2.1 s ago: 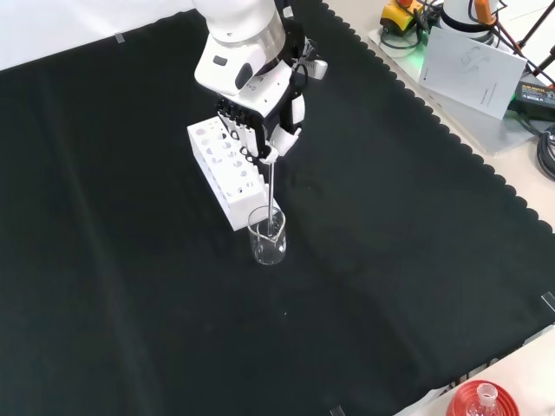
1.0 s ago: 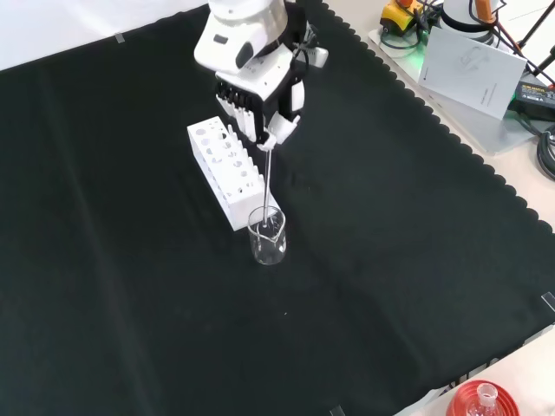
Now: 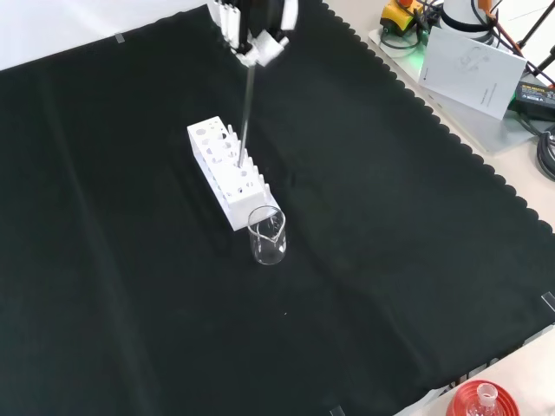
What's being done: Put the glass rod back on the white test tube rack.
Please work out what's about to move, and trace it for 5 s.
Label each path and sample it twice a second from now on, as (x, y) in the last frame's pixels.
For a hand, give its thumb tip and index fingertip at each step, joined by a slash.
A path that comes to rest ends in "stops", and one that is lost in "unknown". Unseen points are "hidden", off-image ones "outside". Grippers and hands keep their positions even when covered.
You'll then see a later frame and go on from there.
glass rod: (247, 107) (219, 76) (203, 59) (196, 58) (192, 61) (190, 63) (190, 63) (192, 68) (193, 74) (194, 79) (194, 83)
white five-fingered robot hand: (258, 57)/(247, 62) (228, 29)/(215, 31) (210, 15)/(197, 16) (202, 16)/(189, 16) (195, 21)/(182, 21) (193, 23)/(180, 24) (193, 23)/(180, 24) (195, 29)/(182, 30) (196, 36)/(183, 38) (197, 43)/(184, 45) (196, 48)/(183, 50)

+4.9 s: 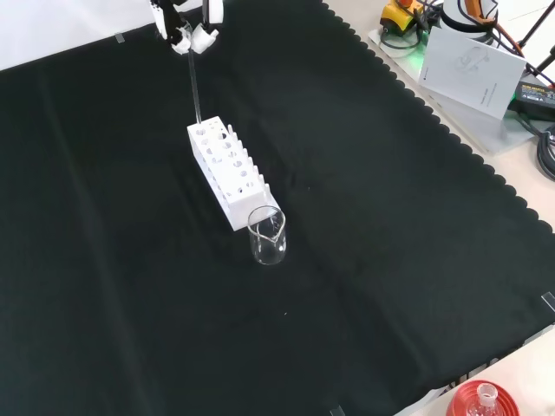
glass rod: (194, 82) (195, 88) (193, 97) (193, 107) (192, 109) (191, 108) (190, 107) (189, 107) (192, 114) (194, 120) (194, 121)
white five-fingered robot hand: (196, 47)/(183, 49) (197, 53)/(183, 55) (195, 64)/(182, 67) (192, 75)/(179, 79) (190, 76)/(177, 81) (188, 76)/(175, 80) (186, 76)/(173, 80) (185, 77)/(172, 81) (190, 84)/(176, 88) (191, 89)/(167, 95) (202, 90)/(138, 101)

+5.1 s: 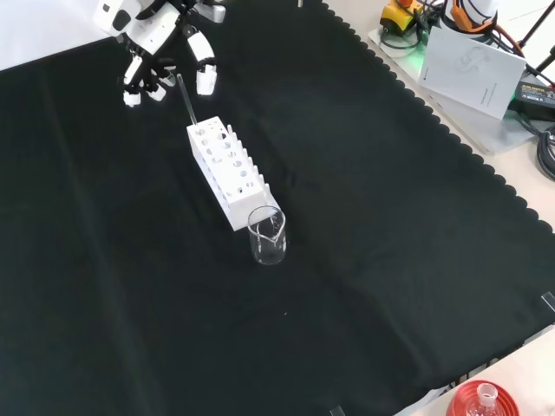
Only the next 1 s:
white five-fingered robot hand: (205, 90)/(132, 101) (207, 76)/(133, 86) (211, 57)/(140, 65)

